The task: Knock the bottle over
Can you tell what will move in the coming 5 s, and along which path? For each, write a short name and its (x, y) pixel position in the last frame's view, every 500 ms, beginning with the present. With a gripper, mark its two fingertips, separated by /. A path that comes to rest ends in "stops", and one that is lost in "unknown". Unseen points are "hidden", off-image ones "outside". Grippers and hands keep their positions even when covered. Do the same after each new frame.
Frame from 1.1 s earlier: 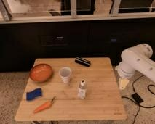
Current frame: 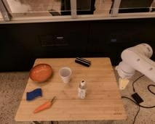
robot's right gripper: (120, 90)/(115, 72) (119, 90)/(115, 72) (117, 92)/(111, 74) (112, 93)/(106, 75) (108, 93)/(101, 75) (105, 94)/(98, 76) (102, 96)/(94, 78) (101, 97)/(92, 79) stops

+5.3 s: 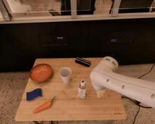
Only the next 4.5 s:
small clear bottle with white label: (82, 90) (82, 90) (82, 90) (82, 90) (82, 90) (82, 90) (82, 90) (81, 89) (78, 89) (76, 90)
robot's right gripper: (99, 97)/(91, 81) (97, 97)/(89, 82) (95, 93)/(91, 86) (93, 90)/(92, 87) (92, 89)/(91, 87) (91, 88)/(89, 86) (89, 88)/(88, 86) (88, 88)/(86, 86) (84, 87)/(82, 85) (80, 87)/(78, 85)

